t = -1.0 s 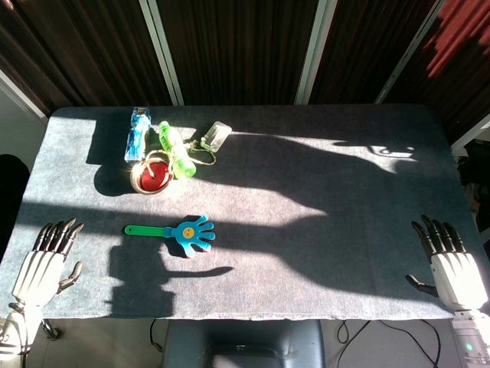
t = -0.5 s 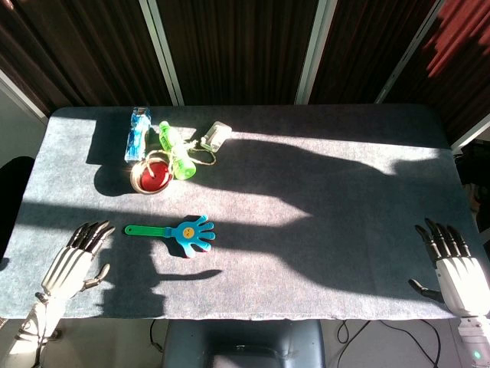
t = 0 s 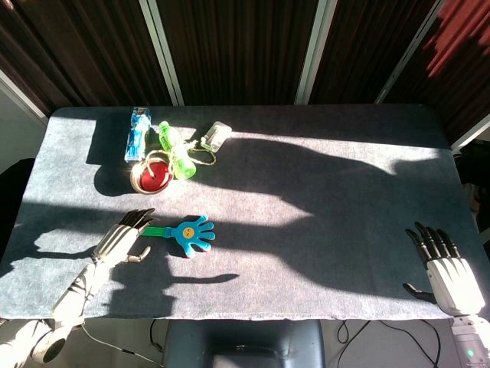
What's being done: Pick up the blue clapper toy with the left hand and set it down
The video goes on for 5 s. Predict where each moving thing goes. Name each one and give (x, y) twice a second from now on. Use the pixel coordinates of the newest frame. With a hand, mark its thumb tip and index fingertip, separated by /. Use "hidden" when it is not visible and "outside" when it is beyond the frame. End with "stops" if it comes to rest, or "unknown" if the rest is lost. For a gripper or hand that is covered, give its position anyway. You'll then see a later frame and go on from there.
blue hand-shaped clapper toy: (177, 233) (177, 233) (178, 235) (181, 232) (188, 228) (152, 198) (173, 219) (149, 197) (147, 200) (172, 221) (179, 230)
left robot hand: (149, 248)/(158, 219) (157, 242)/(162, 219) (164, 240)/(168, 222) (167, 238)/(171, 222) (171, 238)/(178, 224) (144, 221)/(149, 209) (159, 232)/(165, 219) (140, 218)/(142, 204) (137, 222)/(141, 206) (158, 232)/(163, 218) (163, 238)/(170, 212)
right robot hand: (404, 284)/(407, 230) (405, 286)/(407, 232) (408, 285)/(411, 230) (409, 285)/(413, 230) (410, 284)/(414, 229) (412, 283)/(417, 228) (411, 284)/(415, 228) (408, 285)/(413, 230) stops

